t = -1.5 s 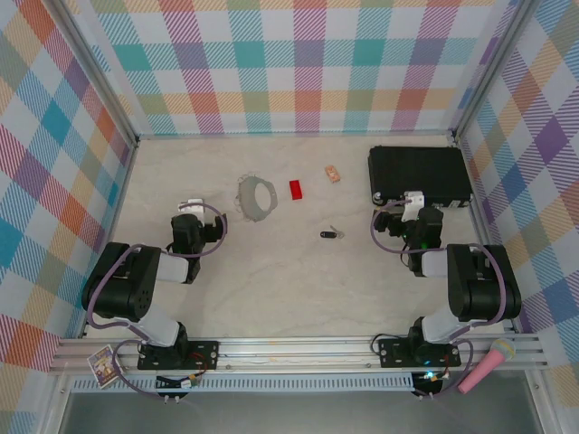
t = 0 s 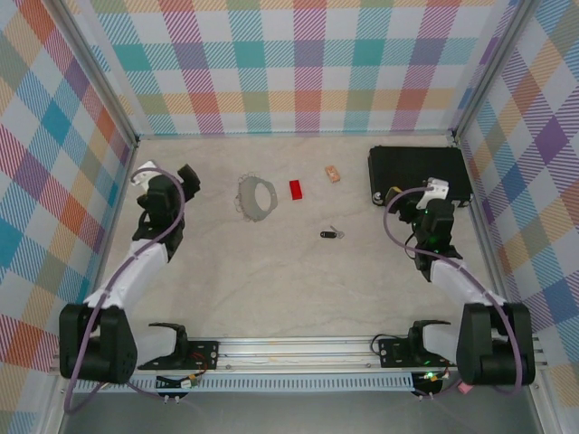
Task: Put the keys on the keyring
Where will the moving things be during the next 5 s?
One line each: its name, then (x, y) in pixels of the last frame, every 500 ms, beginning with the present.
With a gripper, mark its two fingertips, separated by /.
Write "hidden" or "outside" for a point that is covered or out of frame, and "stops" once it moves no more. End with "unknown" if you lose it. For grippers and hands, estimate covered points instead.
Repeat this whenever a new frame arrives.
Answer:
metal plate with keyrings: (256, 198) (256, 198) (256, 198) (256, 198) (256, 198) (256, 198) hidden (287, 222) (306, 226) (300, 218) (305, 224)
robot's left gripper: (153, 190)/(181, 171) (194, 212)/(218, 198) (234, 223)/(252, 222) (247, 217)/(258, 219) (251, 219)/(260, 220) (258, 218)/(258, 218) (272, 201)/(272, 201) (279, 194)/(279, 194) (294, 198)/(294, 198) (300, 196)/(300, 196) (298, 192)/(298, 192)
robot's right gripper: (397, 190)/(427, 197) (369, 185)/(389, 196) (339, 211)/(360, 215) (338, 211)/(359, 215) (338, 212)/(359, 216) (336, 213)/(357, 218) (335, 214)/(356, 218) (332, 215)/(347, 215) (322, 214)/(329, 210) (316, 206)/(320, 203) (310, 201)/(312, 199)

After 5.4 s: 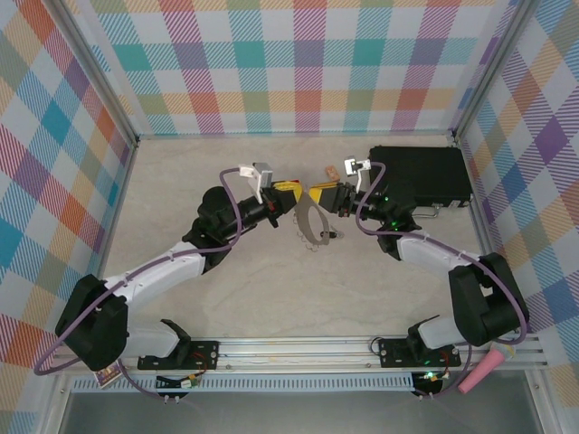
metal plate with keyrings: (312, 221) (312, 221) (313, 222) (314, 228) (302, 226) (299, 231) (303, 241) (304, 237) (306, 234) (309, 228) (310, 210)
robot's left gripper: (299, 186)/(299, 186) (303, 183)/(303, 183) (305, 185)/(305, 185) (295, 182)/(298, 184) (289, 196)/(293, 200) (293, 207)/(297, 213) (298, 211)/(301, 216) (300, 211)/(300, 211) (301, 204)/(301, 204) (307, 194)/(307, 194) (309, 184)/(309, 184)
robot's right gripper: (310, 191)/(311, 189) (310, 191)/(310, 188) (309, 189)/(309, 189) (312, 197)/(312, 197) (307, 203)/(307, 203) (305, 211)/(305, 211) (303, 214)/(303, 214) (303, 214)/(303, 214) (313, 206)/(315, 202) stops

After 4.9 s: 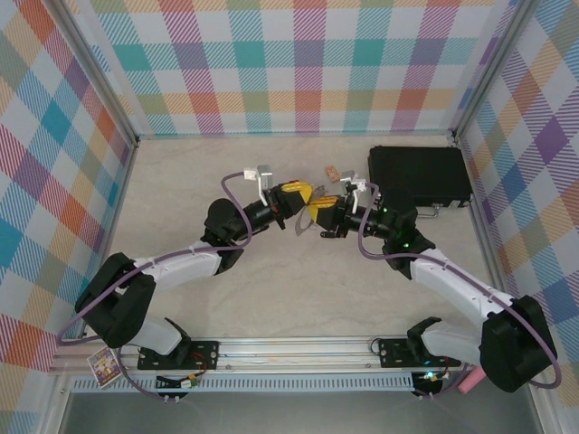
metal plate with keyrings: (309, 210) (315, 210) (311, 215) (313, 212) (315, 211) (311, 216) (308, 215) (306, 223) (304, 231) (306, 236) (306, 238)
robot's left gripper: (311, 187)/(311, 187) (308, 183)/(308, 183) (308, 183)/(308, 183) (308, 183)/(308, 183) (308, 183)/(308, 183) (308, 183)/(308, 183) (307, 182)/(307, 182) (298, 180)/(300, 185) (294, 196)/(296, 201) (296, 209)/(298, 214) (300, 210)/(302, 213)
robot's right gripper: (309, 208)/(311, 205) (316, 199)/(320, 195) (313, 188)/(316, 185) (312, 186)/(313, 184) (320, 182)/(322, 179) (314, 189)/(315, 187) (312, 185)/(312, 185) (311, 197)/(311, 197) (310, 207)/(310, 207) (309, 213)/(309, 213) (308, 214)/(308, 214)

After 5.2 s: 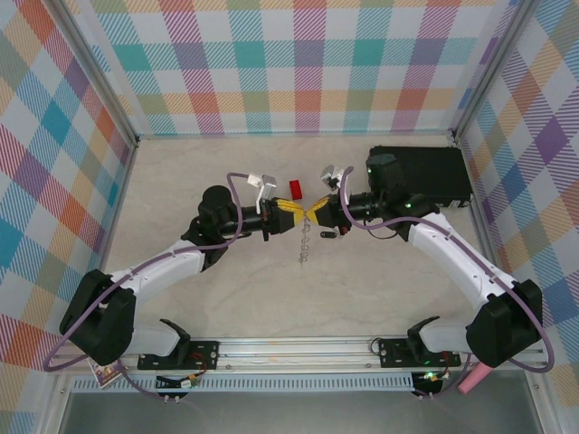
metal plate with keyrings: (305, 237) (300, 234) (305, 231) (311, 229) (310, 229) (306, 223) (311, 230) (308, 228) (307, 230) stops
robot's left gripper: (301, 209)/(303, 212) (304, 213)/(304, 213) (304, 206)/(304, 206) (305, 200)/(305, 200) (306, 200)/(306, 200) (306, 200)/(306, 200) (307, 201)/(307, 201) (306, 200)/(306, 200) (307, 202)/(307, 202) (305, 199)/(307, 205) (283, 185)/(292, 195)
robot's right gripper: (308, 214)/(308, 214) (308, 214)/(308, 214) (311, 213)/(313, 210) (315, 200)/(316, 198) (312, 200)/(313, 198) (312, 199)/(314, 195) (310, 201)/(311, 198) (308, 201)/(309, 199) (308, 203)/(308, 201) stops

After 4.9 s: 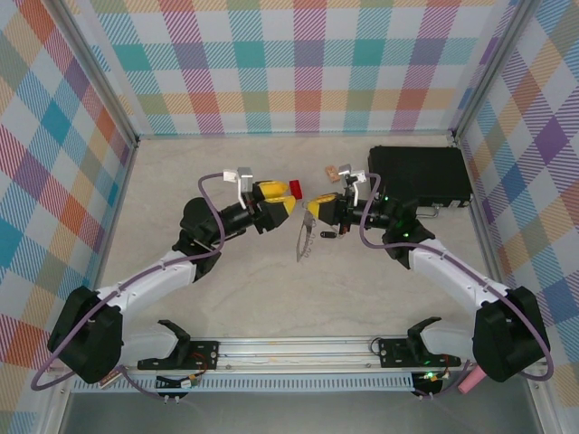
metal plate with keyrings: (307, 233) (315, 230) (334, 233) (344, 236) (354, 239) (346, 236) (349, 238) (348, 241) (331, 241) stops
key with black tag: (332, 233) (332, 233) (332, 233) hidden hidden hidden hidden hidden (300, 255) hidden hidden
robot's left gripper: (286, 186)/(293, 197) (276, 194)/(290, 198) (298, 209)/(311, 213) (328, 223)/(336, 228) (335, 233)/(341, 238) (335, 231)/(342, 237) (340, 236)/(342, 238) (327, 241)/(327, 241) (292, 251)/(292, 251) (277, 257)/(282, 260) (277, 249)/(286, 252)
robot's right gripper: (309, 205)/(309, 205) (323, 206)/(324, 206) (346, 210)/(346, 210) (363, 218)/(363, 218) (364, 218)/(364, 218) (364, 219)/(364, 219) (363, 219)/(363, 219) (360, 221)/(360, 221) (339, 222)/(339, 222) (331, 219)/(331, 219) (332, 219)/(332, 219)

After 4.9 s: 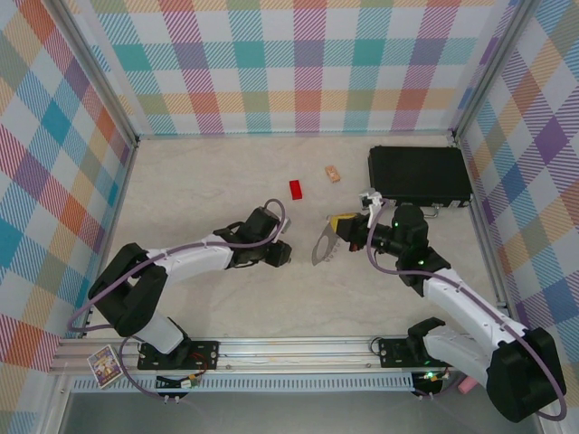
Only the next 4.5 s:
robot's left gripper: (277, 249)/(285, 252) (276, 255)/(284, 259) (280, 254)/(289, 258) (281, 257)/(289, 260) (280, 260)/(286, 262) (279, 260)/(284, 262) (279, 261)/(284, 264) (279, 258)/(286, 261) (279, 260)/(289, 266) (279, 264)/(288, 269)

